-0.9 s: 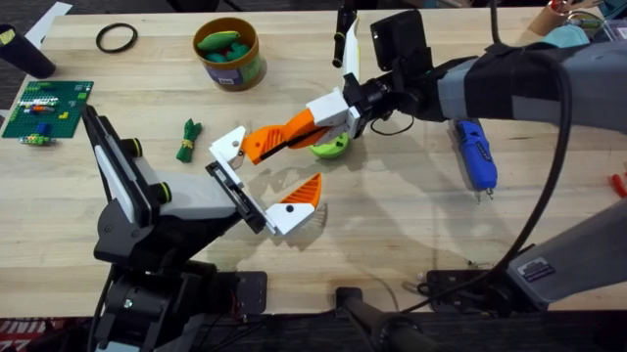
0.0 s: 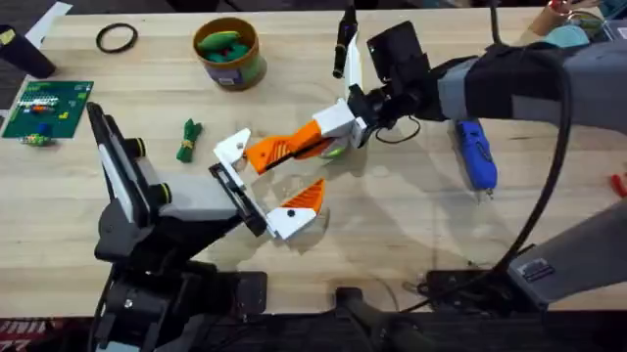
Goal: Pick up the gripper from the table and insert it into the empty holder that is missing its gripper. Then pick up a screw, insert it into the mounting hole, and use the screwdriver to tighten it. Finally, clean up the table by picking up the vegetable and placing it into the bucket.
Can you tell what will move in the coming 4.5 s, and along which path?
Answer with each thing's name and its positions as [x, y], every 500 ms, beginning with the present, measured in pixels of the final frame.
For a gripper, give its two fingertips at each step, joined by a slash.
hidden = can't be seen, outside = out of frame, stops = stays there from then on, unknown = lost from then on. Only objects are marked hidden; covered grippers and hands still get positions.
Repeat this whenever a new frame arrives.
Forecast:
orange gripper finger: [268, 153] [267, 150] [264, 149] [262, 151] [262, 150] [261, 149] [257, 145] [256, 145] stops
right gripper: [281, 148]/[290, 156] [279, 145]/[288, 153] [276, 143]/[285, 152] [271, 145]/[280, 154] [270, 145]/[279, 154] [268, 143]/[277, 153] [261, 139]/[271, 148] [258, 138]/[268, 148] stops

